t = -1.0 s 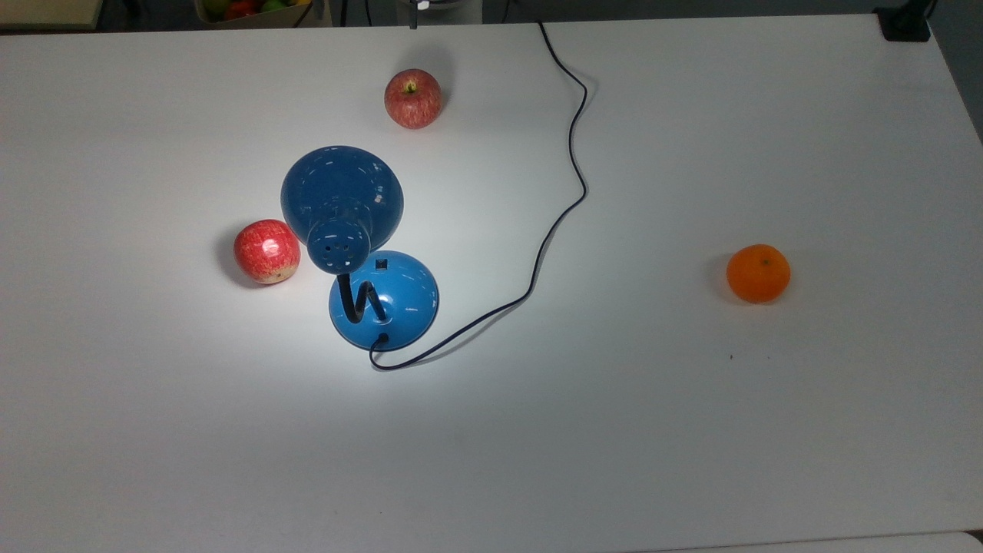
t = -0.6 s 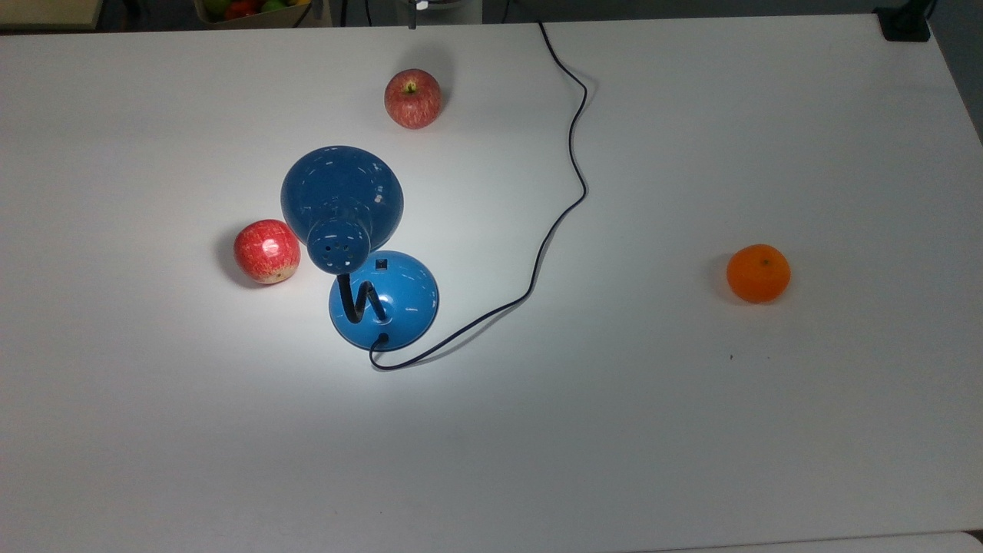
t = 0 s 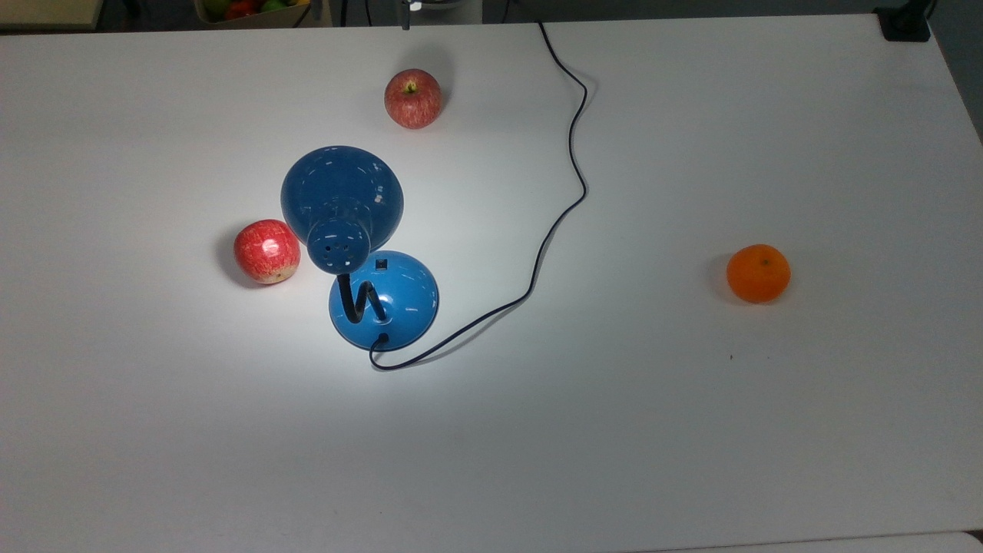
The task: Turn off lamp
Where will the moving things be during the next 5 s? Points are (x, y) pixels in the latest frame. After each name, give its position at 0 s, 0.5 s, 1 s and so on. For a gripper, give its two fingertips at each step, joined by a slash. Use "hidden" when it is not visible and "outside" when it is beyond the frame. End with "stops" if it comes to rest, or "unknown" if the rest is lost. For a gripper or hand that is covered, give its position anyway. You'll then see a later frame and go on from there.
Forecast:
black robot gripper: (319, 25)/(405, 29) (352, 32)/(370, 34) (358, 34)/(366, 36) (367, 77)/(374, 77) (381, 152)/(387, 152) (381, 210)/(388, 210) (378, 241)/(385, 241) (376, 261)/(383, 261) (376, 270)/(384, 270) stops

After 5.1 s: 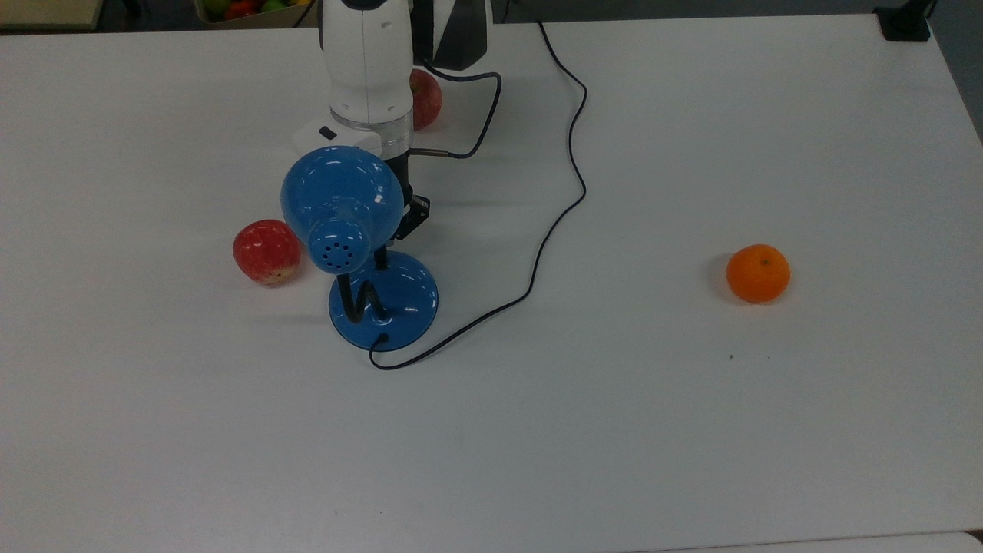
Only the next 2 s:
black robot gripper: (378, 269)/(384, 269) (376, 257)/(383, 257) (371, 191)/(377, 191) (363, 109)/(371, 109) (358, 68)/(367, 69)

